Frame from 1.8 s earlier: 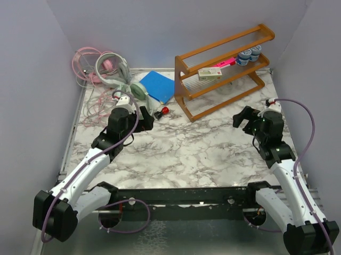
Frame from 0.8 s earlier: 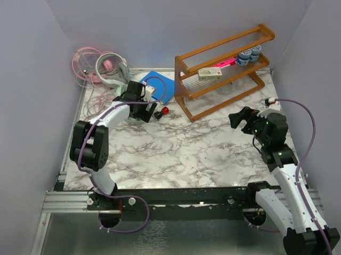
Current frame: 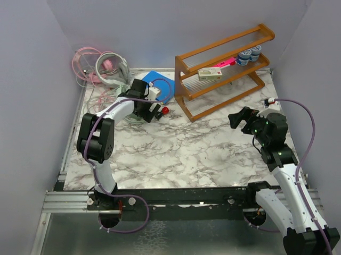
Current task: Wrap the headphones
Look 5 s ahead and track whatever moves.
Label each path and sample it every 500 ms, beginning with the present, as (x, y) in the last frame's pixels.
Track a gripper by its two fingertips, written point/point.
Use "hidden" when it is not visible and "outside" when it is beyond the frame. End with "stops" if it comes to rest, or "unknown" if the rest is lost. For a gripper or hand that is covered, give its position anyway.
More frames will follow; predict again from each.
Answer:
mint green headphones: (134, 101) (134, 101) (136, 97) (138, 92) (143, 85) (152, 75) (145, 55) (149, 69) (157, 84) (163, 92) (171, 104)
robot's left gripper: (138, 111)/(151, 120) (138, 116)/(150, 126) (145, 122)/(146, 122) (151, 110)/(152, 111) (157, 87)/(158, 88) (164, 71)/(164, 71) (148, 52)/(148, 52) (154, 62)/(154, 62) (163, 75)/(163, 74) (165, 77)/(165, 76) (169, 89)/(169, 81)
robot's right gripper: (230, 115)/(246, 119) (230, 115)/(246, 119) (230, 116)/(246, 119) (225, 117)/(241, 119) (215, 116)/(226, 112) (194, 127)/(201, 115) (167, 128)/(174, 112) (168, 108)/(177, 86) (166, 106)/(171, 83) (163, 110)/(163, 103) (166, 112)/(166, 112)

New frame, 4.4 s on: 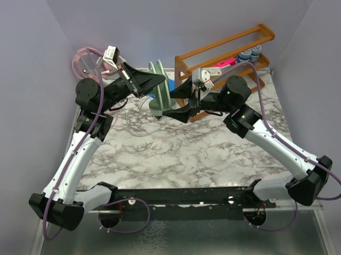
mint green headphones: (161, 89) (169, 101) (177, 113) (181, 125) (175, 134) (163, 143) (162, 151) (165, 150) (166, 151) (167, 150) (172, 147)
robot's left gripper: (165, 76)/(164, 76) (169, 84)/(167, 76) (162, 107)/(170, 100) (145, 114)/(159, 107) (141, 131)/(153, 119) (140, 147)/(152, 134) (138, 162)/(150, 150) (142, 163)/(154, 152) (145, 170)/(159, 162) (146, 166)/(157, 160) (146, 165)/(151, 163)
robot's right gripper: (162, 112)/(163, 97) (164, 110)/(164, 110) (176, 117)/(176, 117) (180, 128)/(180, 128) (171, 140)/(172, 139) (161, 161)/(168, 144) (158, 171)/(164, 154) (159, 163)/(166, 146) (161, 151)/(171, 133) (171, 144)/(184, 127) (174, 143)/(188, 127)

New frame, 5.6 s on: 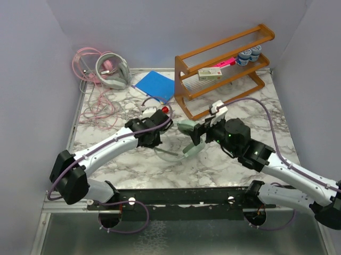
mint green headphones: (179, 141) (177, 129) (175, 116) (173, 105) (173, 107) (173, 109) (175, 113) (174, 113) (172, 111) (157, 103) (134, 95)
robot's left gripper: (153, 144)/(154, 143) (148, 107)/(148, 107) (147, 95)/(147, 96) (138, 103)/(138, 103) (138, 105)/(139, 105) (139, 106)/(139, 106) (146, 113)/(147, 113) (142, 110)/(142, 110) (140, 109)/(140, 109) (134, 104)/(135, 104) (106, 99)/(106, 98)
robot's right gripper: (187, 130)/(203, 120) (217, 114)/(237, 106) (201, 130)/(218, 119) (185, 145)/(198, 131) (165, 139)/(173, 124) (178, 123)/(178, 123) (219, 103)/(219, 103) (247, 93)/(247, 93) (276, 49)/(276, 49) (234, 54)/(235, 54) (203, 107)/(220, 95)

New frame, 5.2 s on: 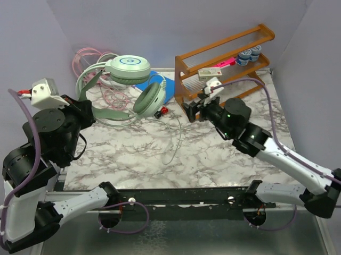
mint green headphones: (123, 91) (119, 96) (116, 101) (117, 102) (118, 103) (119, 103) stops
robot's left gripper: (90, 101)/(91, 100) (80, 111)/(80, 110) (84, 110)/(85, 109) (87, 110)/(87, 109) (88, 110)/(88, 109) (89, 110)/(90, 110) (90, 109)/(91, 109) stops
robot's right gripper: (183, 104)/(197, 94) (160, 102)/(170, 96) (157, 120)/(165, 114) (158, 126)/(166, 120) (159, 125)/(166, 120) (163, 122)/(163, 122) (178, 77)/(178, 77) (209, 68)/(212, 66) (164, 100)/(170, 96) (159, 109)/(170, 104) (165, 116)/(174, 112)

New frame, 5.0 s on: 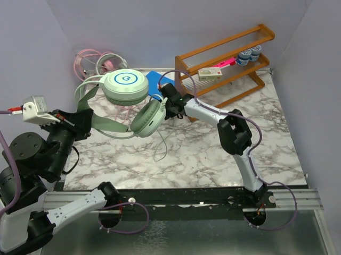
mint green headphones: (121, 104) (121, 103) (121, 103) (122, 102) (122, 101) (128, 101) (134, 102) (129, 105) (124, 108) (127, 109) (129, 110)
pink headphones: (94, 66) (94, 66) (94, 66) (97, 69) (103, 77) (108, 80) stops
grey-white headphones: (112, 71) (112, 71) (112, 71) (116, 70) (125, 70) stops
robot's left gripper: (92, 109)/(92, 109) (92, 109)/(92, 108) (92, 108)/(92, 108) (93, 108)/(93, 108) (93, 107)/(94, 107) (100, 106)/(101, 106) (105, 106)/(105, 106) (102, 106)/(103, 106) (97, 109)/(97, 108) (97, 110)/(98, 110) (101, 109)/(102, 109)
robot's right gripper: (166, 116)/(174, 112) (169, 115)/(175, 112) (175, 104)/(175, 104) (185, 59)/(185, 59) (244, 31)/(244, 31) (303, 30)/(303, 30) (235, 85)/(247, 82) (192, 120)/(203, 112) (173, 120)/(180, 112) (172, 117)/(180, 108) (179, 113)/(179, 113)

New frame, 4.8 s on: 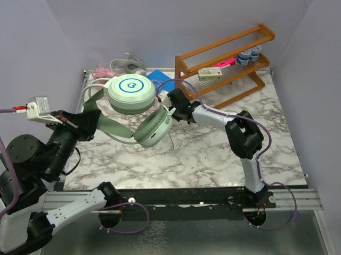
mint green headphones: (128, 110) (129, 109) (148, 109) (161, 106) (152, 98) (146, 95) (145, 94) (153, 102) (169, 115) (170, 117) (166, 114)
robot's left gripper: (100, 109)/(101, 109) (101, 109)/(102, 109) (113, 107)/(113, 107) (133, 105)/(133, 105) (120, 102)/(120, 102) (118, 102)/(118, 102) (116, 101)/(117, 101) (119, 102)/(119, 102) (145, 111)/(146, 111) (137, 113)/(138, 113) (134, 117)/(135, 117)
robot's right gripper: (175, 116)/(177, 112) (189, 90)/(190, 90) (232, 100)/(236, 100) (202, 123)/(217, 113) (192, 145)/(197, 130) (180, 156)/(181, 140) (170, 164)/(171, 158) (167, 131)/(167, 131) (186, 74)/(186, 74) (220, 58)/(221, 58) (249, 35)/(249, 35)

